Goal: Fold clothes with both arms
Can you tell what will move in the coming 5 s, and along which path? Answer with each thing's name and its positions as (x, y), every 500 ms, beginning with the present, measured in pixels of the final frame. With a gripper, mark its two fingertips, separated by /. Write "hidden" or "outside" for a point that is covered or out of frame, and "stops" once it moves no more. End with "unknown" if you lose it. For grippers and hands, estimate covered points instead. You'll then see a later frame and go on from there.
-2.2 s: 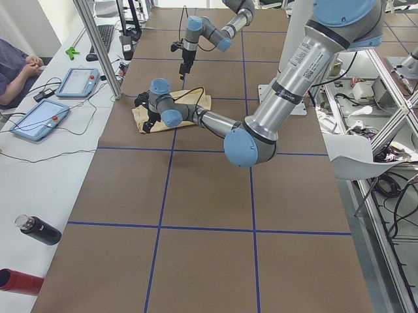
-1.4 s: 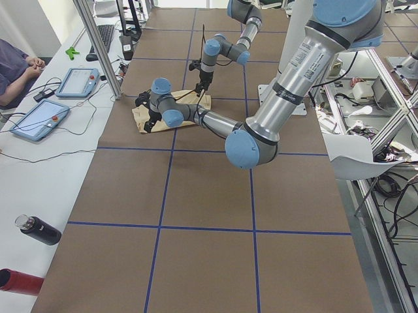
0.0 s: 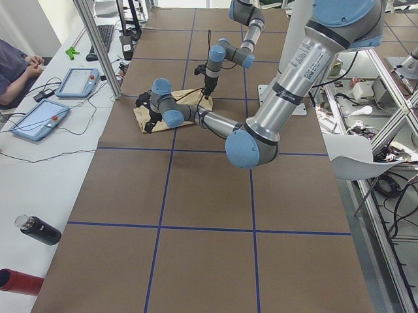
pale yellow garment: (174, 110) (182, 106) (191, 103) (195, 102) (198, 102) stops
robot's left gripper: (150, 132)/(160, 122) (150, 133)/(160, 122) (150, 133)/(160, 122) (151, 134)/(161, 123) (152, 132)/(161, 121) (173, 125)/(180, 113) (214, 119)/(215, 105) (234, 118)/(232, 105) (238, 118)/(237, 107) stops
robot's right gripper: (207, 99)/(208, 98) (206, 94)/(206, 94) (219, 87)/(219, 87) (230, 88)/(231, 88) (231, 86)/(234, 83) (224, 78)/(229, 70) (221, 69)/(224, 62) (218, 67)/(221, 59) stops

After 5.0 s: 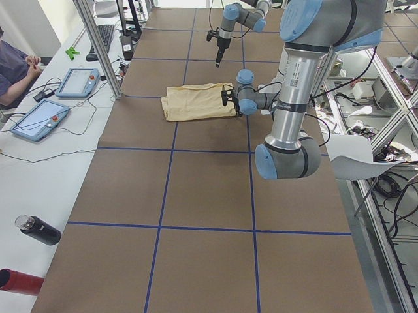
robot's left gripper: (237, 117)/(236, 109) (235, 117)/(234, 110) (234, 113)/(234, 113) (234, 112)/(234, 112) (234, 112)/(234, 112) (234, 112)/(234, 111) (234, 112)/(234, 111) (234, 111)/(234, 111) (234, 110)/(234, 110) (234, 110)/(234, 110) (238, 102)/(238, 102)
robot's right gripper: (217, 67)/(220, 60) (217, 67)/(220, 60) (218, 69)/(222, 62) (228, 79)/(233, 72) (228, 88)/(234, 83) (227, 92)/(233, 87) (227, 93)/(232, 89) (227, 94)/(232, 90) (228, 94)/(231, 92) (229, 93)/(229, 92) (232, 85)/(233, 85)

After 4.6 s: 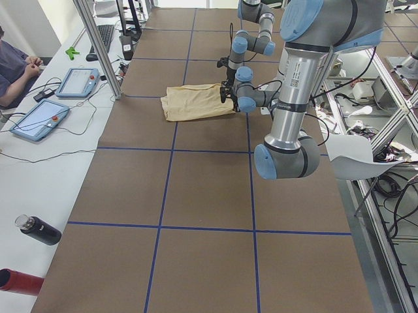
pale yellow garment: (200, 102) (203, 100) (211, 98) (213, 97) (209, 99) (207, 99) stops
robot's left gripper: (235, 110)/(234, 110) (239, 101)/(239, 101) (249, 86)/(249, 86) (236, 88)/(236, 88) (213, 92)/(213, 92) (201, 101)/(201, 101) (195, 108)/(195, 108) (191, 109)/(192, 104) (182, 114)/(188, 102) stops
robot's right gripper: (229, 92)/(229, 92) (234, 84)/(234, 84) (245, 72)/(246, 72) (229, 72)/(230, 72) (210, 74)/(211, 74) (200, 81)/(200, 81) (194, 84)/(195, 84) (188, 85)/(194, 81) (194, 89)/(202, 83) (203, 98)/(209, 90) (198, 101)/(202, 92)

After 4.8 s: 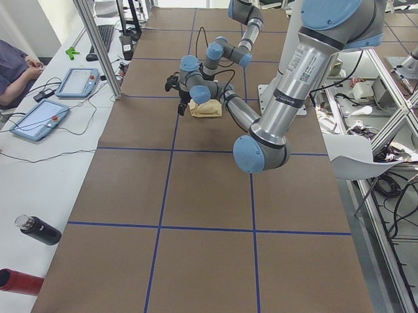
robot's left gripper: (182, 115)/(188, 103) (182, 115)/(188, 103) (182, 114)/(188, 102) (183, 114)/(188, 102) (188, 117)/(192, 104) (184, 115)/(189, 103) (168, 120)/(178, 110) (154, 157)/(169, 146) (163, 199)/(176, 181) (174, 216)/(185, 194) (176, 220)/(187, 198)
robot's right gripper: (201, 99)/(206, 91) (189, 100)/(192, 92) (175, 93)/(178, 85) (171, 89)/(174, 81) (166, 79)/(170, 72) (171, 53)/(173, 46) (185, 25)/(184, 19) (204, 11)/(202, 5) (217, 6)/(216, 0) stops

